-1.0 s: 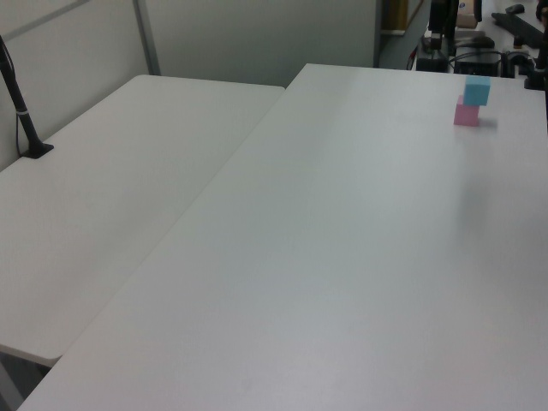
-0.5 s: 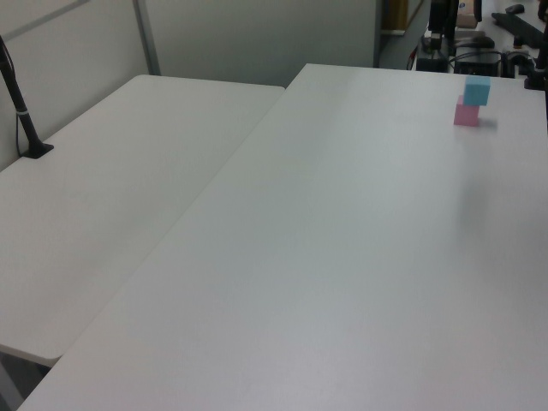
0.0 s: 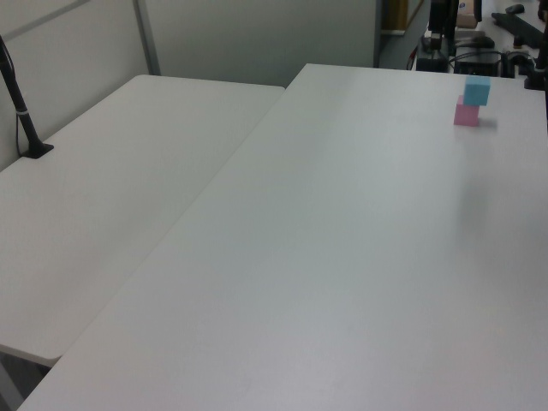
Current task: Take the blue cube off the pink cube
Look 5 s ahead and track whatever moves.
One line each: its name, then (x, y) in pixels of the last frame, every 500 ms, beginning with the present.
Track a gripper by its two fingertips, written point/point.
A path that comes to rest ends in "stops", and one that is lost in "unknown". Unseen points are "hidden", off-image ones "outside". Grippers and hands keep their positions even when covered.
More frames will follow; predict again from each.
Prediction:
blue cube: (477, 91) (477, 91) (477, 91) (477, 91) (477, 91) (477, 91) (477, 91) (477, 91) (477, 92) (479, 78) (436, 89)
gripper: (444, 35)/(436, 49) (444, 35)/(436, 49) (446, 34)/(438, 48) (456, 27)/(457, 42) (475, 25)/(472, 40) (489, 45)/(492, 60) (484, 70)/(486, 84) (479, 77)/(481, 91) (479, 86)/(481, 96) (482, 75)/(483, 81) (441, 86)/(438, 92)

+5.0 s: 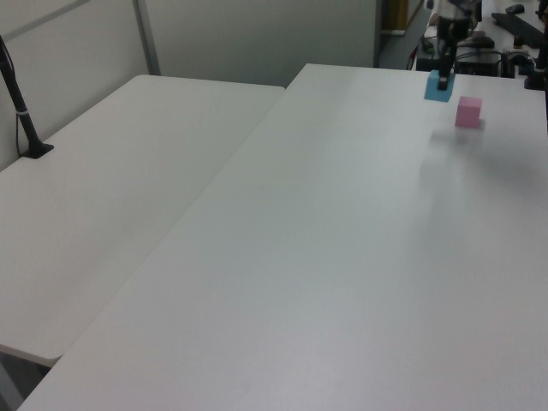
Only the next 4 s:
blue cube: (439, 86) (409, 115) (399, 125) (400, 131) stops
gripper: (445, 83)/(443, 90) (412, 113)/(409, 120) (404, 122)/(401, 130) (405, 112)/(400, 125) (443, 51)/(432, 61) (468, 14)/(459, 20) (452, 19)/(445, 28) (445, 24)/(440, 34) (444, 25)/(439, 36)

